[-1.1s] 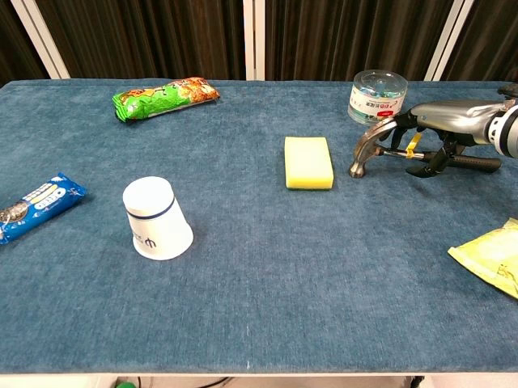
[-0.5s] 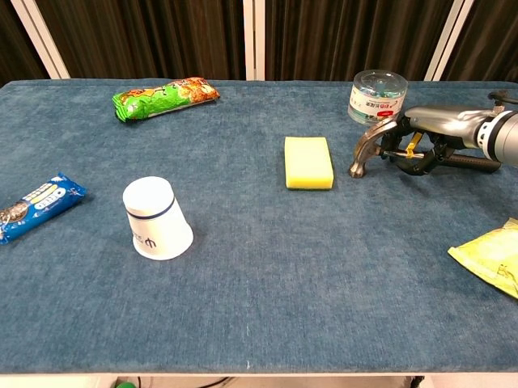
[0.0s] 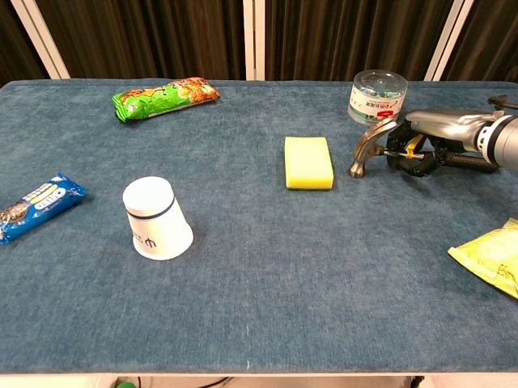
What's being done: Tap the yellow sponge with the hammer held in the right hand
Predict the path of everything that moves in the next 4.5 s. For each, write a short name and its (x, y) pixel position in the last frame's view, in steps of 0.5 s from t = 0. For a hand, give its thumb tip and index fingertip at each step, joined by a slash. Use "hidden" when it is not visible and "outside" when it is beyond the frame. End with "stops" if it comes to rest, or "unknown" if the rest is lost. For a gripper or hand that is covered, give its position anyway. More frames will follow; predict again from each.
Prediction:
claw hammer with black handle: (421, 156) (419, 149) (411, 135) (390, 120) (366, 111) (362, 104) (356, 136) (397, 92) (370, 115) (377, 148)
right robot hand: (400, 163)/(390, 164) (404, 165)/(394, 164) (399, 153)/(388, 152) (381, 138)/(369, 139) (355, 128)/(343, 132) (350, 120)/(337, 124) (349, 154)/(339, 156) (385, 109)/(375, 111) (356, 126)/(342, 120) (368, 128)/(354, 86)

